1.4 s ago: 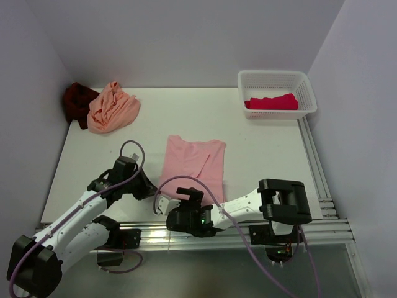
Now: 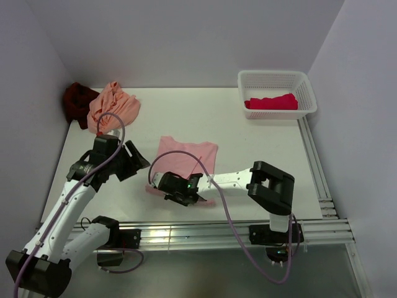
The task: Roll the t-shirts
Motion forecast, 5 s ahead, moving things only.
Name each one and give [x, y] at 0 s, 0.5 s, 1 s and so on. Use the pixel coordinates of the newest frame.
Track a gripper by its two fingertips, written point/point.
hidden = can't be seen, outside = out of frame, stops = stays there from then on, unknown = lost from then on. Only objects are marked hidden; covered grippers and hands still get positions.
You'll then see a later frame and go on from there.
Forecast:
robot's left gripper: [137, 172]/[149, 164] [136, 182]/[148, 174] [143, 179]/[158, 169] [150, 178]/[164, 169] [153, 171]/[166, 162] [160, 166]/[166, 161] [162, 164]/[163, 163] stops
robot's right gripper: [182, 197]/[182, 197] [179, 195]/[179, 195] [177, 190]/[177, 190] [173, 186]/[173, 186] [173, 187]/[173, 187] [170, 185]/[170, 185] [169, 185]/[174, 188] [175, 179]/[185, 179] [177, 195]/[189, 190] [181, 200]/[181, 200] [182, 200]/[182, 200]

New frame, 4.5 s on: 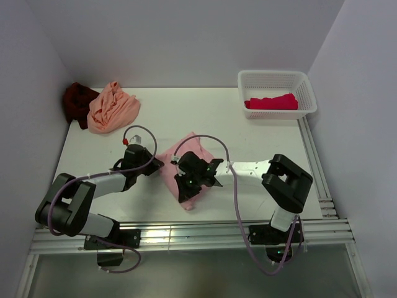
robot's left gripper: [162, 163]/[162, 163] [162, 163]/[162, 163] [162, 165]/[162, 164] [161, 163]/[161, 163] [163, 162]/[163, 162] [164, 165]/[165, 165] [165, 167]/[165, 167] [163, 167]/[163, 167] [164, 167]/[164, 167] [163, 167]/[165, 166] [154, 160]/[164, 152]
robot's right gripper: [180, 200]/[180, 200] [183, 200]/[183, 200] [187, 201]/[187, 201] [190, 194]/[201, 192] [169, 192]/[186, 182] [166, 188]/[182, 178] [170, 186]/[183, 179] [180, 184]/[190, 179] [180, 183]/[188, 177] [183, 183]/[184, 182] [183, 183]/[184, 183]

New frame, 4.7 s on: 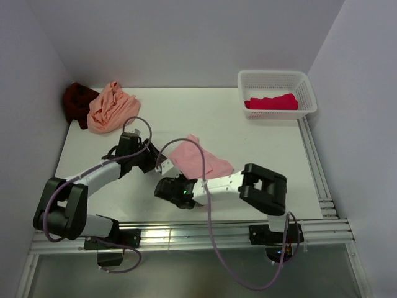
light pink t-shirt: [197, 171] [191, 169] [189, 169] [189, 168] [190, 168] [192, 172] [192, 181] [194, 180] stops
robot's left gripper: [158, 165]/[166, 159] [155, 163]/[164, 156] [154, 170]/[164, 164] [154, 172]/[164, 167] [157, 169]/[167, 164] [162, 165]/[168, 162] [173, 162]/[174, 162] [176, 158]/[177, 158] [178, 156]/[179, 155] [177, 157]/[178, 157] [176, 159]/[176, 159]
robot's right gripper: [185, 182]/[186, 182] [178, 184]/[179, 184] [180, 185]/[180, 185] [181, 185]/[182, 185] [182, 184]/[182, 185] [182, 189]/[182, 189] [171, 194]/[171, 194] [173, 185]/[179, 188] [172, 174]/[187, 172] [171, 188]/[183, 181] [172, 180]/[184, 175]

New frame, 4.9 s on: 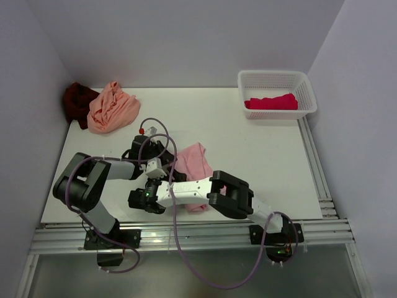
light pink t-shirt: [195, 177] [197, 177] [197, 177] [196, 177] [196, 178] [200, 177] [202, 177] [204, 183] [202, 183] [198, 181] [197, 182]
robot's left gripper: [175, 159]/[176, 158] [179, 158]/[180, 158] [179, 158]/[180, 158] [177, 161]/[178, 160] [176, 161]/[177, 160] [178, 166]/[179, 165] [179, 167]/[179, 166] [169, 163]/[177, 156] [163, 157]/[172, 151] [166, 164]/[175, 159] [163, 164]/[173, 160]
robot's right gripper: [173, 180]/[185, 175] [169, 192]/[181, 186] [172, 195]/[182, 189] [176, 190]/[186, 184] [178, 187]/[187, 181] [184, 183]/[191, 178] [192, 181]/[192, 181] [191, 187]/[192, 186] [187, 187]/[189, 187] [184, 187]/[185, 187] [185, 189]/[186, 189]

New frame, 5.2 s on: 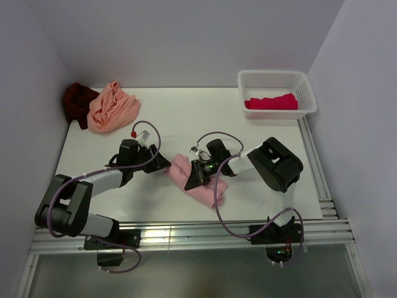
light pink t-shirt: [197, 182] [197, 182] [197, 182] [197, 181] [196, 179] [195, 179] [196, 179] [198, 179] [203, 176] stops
robot's left gripper: [165, 166]/[170, 164] [163, 169]/[167, 167] [161, 171]/[168, 169] [167, 170]/[167, 170] [157, 168]/[160, 167] [154, 173]/[167, 167] [165, 170]/[176, 166] [172, 162]/[176, 160] [173, 161]/[177, 159] stops
robot's right gripper: [186, 189]/[186, 189] [186, 188]/[187, 188] [186, 188]/[187, 188] [186, 188]/[187, 188] [186, 186]/[187, 186] [186, 186]/[187, 186] [186, 187]/[187, 187] [183, 186]/[189, 186] [189, 182]/[201, 179] [197, 179]/[211, 175] [200, 187]/[214, 183]

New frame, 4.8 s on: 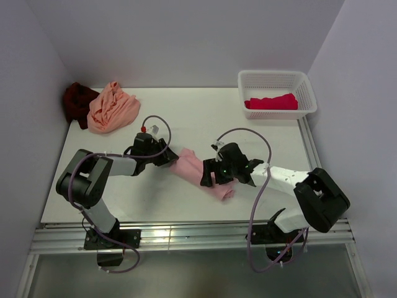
light pink t-shirt: [204, 174] [202, 180] [193, 186] [192, 184] [193, 182] [194, 175] [195, 172] [196, 172] [196, 174] [193, 178] [190, 182]
robot's left gripper: [173, 159]/[178, 157] [174, 158]/[178, 156] [161, 149]/[175, 144] [156, 174]/[170, 168] [170, 167]/[170, 167] [173, 159]/[173, 159] [174, 158]/[174, 158] [175, 157]/[175, 157] [177, 158]/[177, 158] [171, 155]/[180, 153] [162, 159]/[175, 155]
robot's right gripper: [200, 183]/[214, 180] [204, 191]/[206, 190] [195, 196]/[197, 196] [194, 194]/[195, 194] [191, 194]/[195, 193] [197, 187]/[212, 185] [188, 182]/[206, 173] [181, 191]/[194, 178] [193, 180]/[193, 180] [189, 181]/[189, 181] [188, 188]/[188, 187]

